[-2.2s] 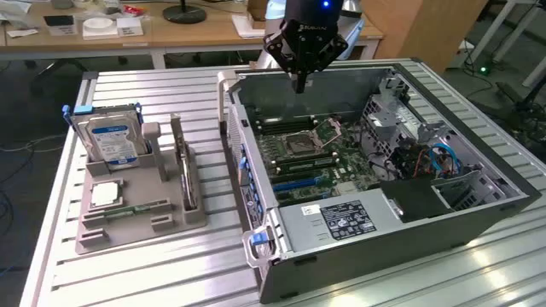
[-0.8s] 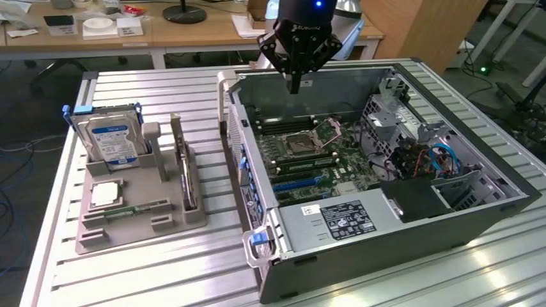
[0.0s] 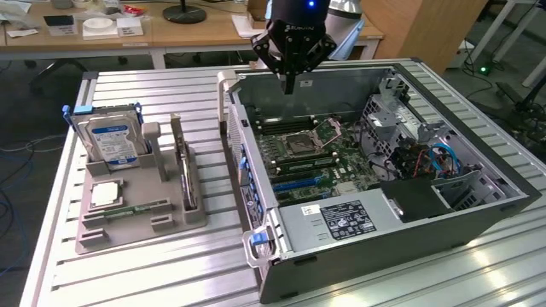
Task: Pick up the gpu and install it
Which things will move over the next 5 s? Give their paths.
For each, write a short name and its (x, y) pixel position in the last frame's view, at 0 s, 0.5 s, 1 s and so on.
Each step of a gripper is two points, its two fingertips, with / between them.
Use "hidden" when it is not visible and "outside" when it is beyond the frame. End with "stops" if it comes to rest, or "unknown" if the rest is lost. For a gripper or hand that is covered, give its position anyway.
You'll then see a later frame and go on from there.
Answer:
gripper: (287, 91)/(286, 91) (283, 92)/(282, 92) (279, 92)/(279, 92) (276, 93)/(276, 93) (273, 93)/(273, 93) (270, 93)/(270, 93) (267, 94)/(267, 94) (264, 94)/(264, 94) (260, 95)/(260, 95) (257, 95)/(257, 95) (253, 95)/(253, 95)

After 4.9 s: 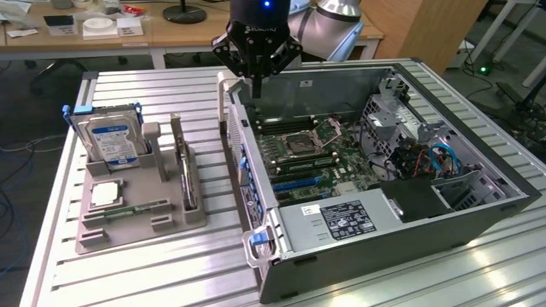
gripper: (254, 95)/(254, 95) (251, 96)/(250, 96) (248, 96)/(247, 96) (244, 97)/(244, 97) (241, 97)/(240, 97) (237, 98)/(237, 98) (234, 99)/(233, 99) (229, 99)/(229, 99) (224, 100)/(223, 100) (219, 101)/(218, 101) (214, 102)/(214, 102)

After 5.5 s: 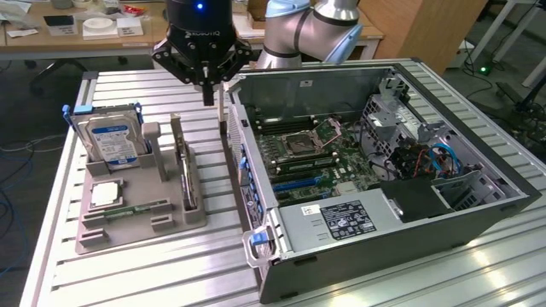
gripper: (209, 103)/(208, 103) (204, 103)/(203, 103) (199, 104)/(198, 104) (194, 105)/(193, 105) (189, 106)/(189, 106) (185, 107)/(184, 107) (179, 108)/(179, 108) (174, 109)/(173, 109) (168, 110)/(167, 110) stops

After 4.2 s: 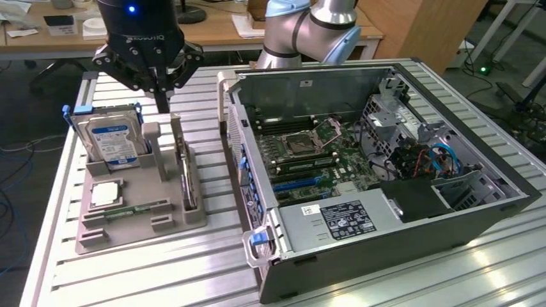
gripper: (165, 110)/(164, 110) (164, 110)/(163, 110) (164, 110)/(163, 110) (164, 110)/(163, 110) (168, 110)/(160, 110) (174, 109)/(153, 110) (180, 108)/(146, 110) (181, 108)/(145, 112) (181, 109)/(145, 114) stops

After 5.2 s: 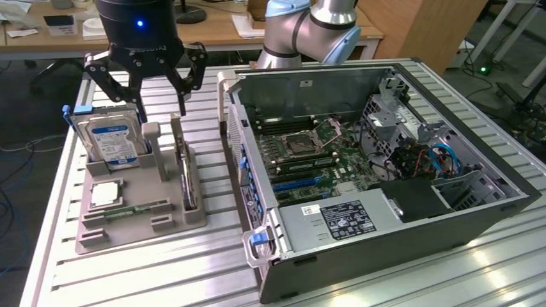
gripper: (181, 113)/(146, 119) (181, 115)/(146, 121) (181, 118)/(148, 124) (187, 121)/(153, 127) (189, 125)/(156, 131) (190, 129)/(157, 134) (190, 132)/(158, 138) (191, 136)/(159, 141) (191, 139)/(160, 145) (192, 142)/(161, 148) (192, 145)/(162, 151)

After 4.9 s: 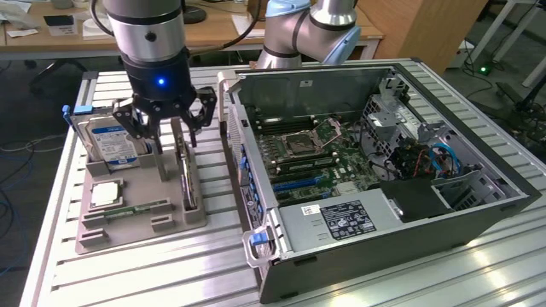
gripper: (192, 145)/(162, 150) (193, 148)/(163, 154) (193, 152)/(164, 157) (195, 155)/(165, 161) (196, 159)/(167, 164) (196, 162)/(168, 167) (197, 165)/(169, 171) (197, 168)/(170, 174) (198, 171)/(170, 176) stops

